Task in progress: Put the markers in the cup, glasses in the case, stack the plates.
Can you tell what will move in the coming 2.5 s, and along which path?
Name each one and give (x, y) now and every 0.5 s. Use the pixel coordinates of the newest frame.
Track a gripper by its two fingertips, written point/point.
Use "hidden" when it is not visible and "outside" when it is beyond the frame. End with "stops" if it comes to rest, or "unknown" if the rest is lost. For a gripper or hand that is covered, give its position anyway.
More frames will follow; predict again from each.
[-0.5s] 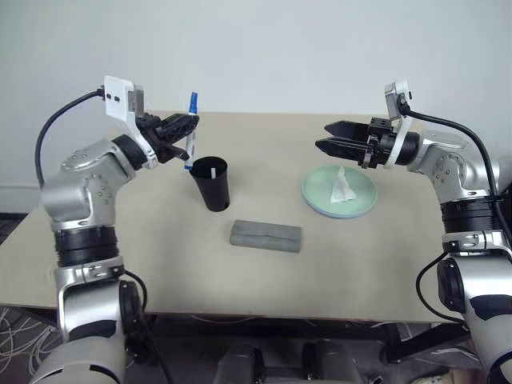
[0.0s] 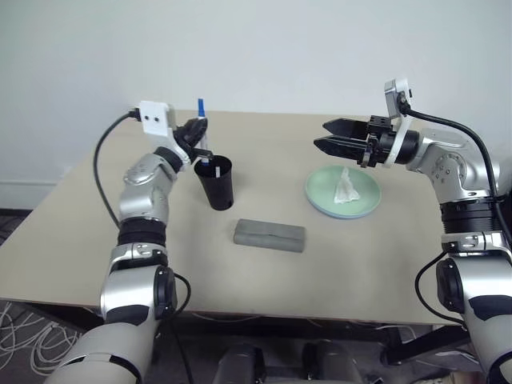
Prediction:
white marker with blue cap: (203, 133) (215, 146) (218, 183) (219, 189) stops
left gripper: (200, 118)/(207, 119) (214, 132)/(221, 134) (211, 141)/(225, 145) (203, 131)/(233, 140) (181, 135)/(211, 148) (150, 158)/(179, 174)
right gripper: (322, 125)/(313, 142) (323, 126)/(314, 142) (322, 126)/(314, 142) (322, 127)/(313, 143) (318, 133)/(310, 149) (314, 142)/(307, 158)

